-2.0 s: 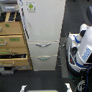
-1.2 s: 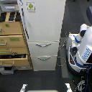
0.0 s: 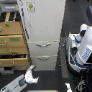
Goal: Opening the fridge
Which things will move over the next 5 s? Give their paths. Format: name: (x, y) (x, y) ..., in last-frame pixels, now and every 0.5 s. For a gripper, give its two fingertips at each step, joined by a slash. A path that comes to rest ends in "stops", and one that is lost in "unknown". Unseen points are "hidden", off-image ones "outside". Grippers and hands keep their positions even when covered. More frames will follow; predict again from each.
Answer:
left gripper: (35, 67)/(38, 77) (35, 56)/(39, 63) (34, 46)/(39, 52) (31, 38)/(37, 43) (27, 32)/(33, 37) (25, 31)/(31, 37) (23, 31)/(29, 35) (23, 29)/(29, 31) (23, 28)/(29, 29) (24, 28)/(28, 28) (24, 28)/(27, 28)

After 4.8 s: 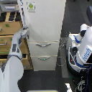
white fridge door with stickers: (43, 19) (43, 19) (42, 21) (42, 24) (46, 29) (56, 34) (68, 35) (74, 35) (75, 34) (76, 33) (76, 33)
left gripper: (24, 28)/(27, 28) (24, 28)/(27, 28) (25, 35)/(28, 35) (21, 43)/(23, 45) outside (17, 61)/(18, 66) (23, 54)/(27, 59) (31, 47)/(36, 54) (40, 42)/(46, 48) (48, 40)/(54, 45) (62, 41)/(67, 48)

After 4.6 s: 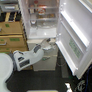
white fridge door with stickers: (76, 33) (76, 33) (76, 33) (77, 31) (79, 29) (79, 29) (79, 29) (79, 29) stops
left gripper: (50, 39)/(55, 44) (65, 41)/(70, 50) (80, 44)/(84, 55) outside outside outside (90, 49)/(91, 64) (81, 52)/(84, 62) (63, 50)/(67, 57) (46, 50)/(49, 55) (35, 54)/(38, 59)

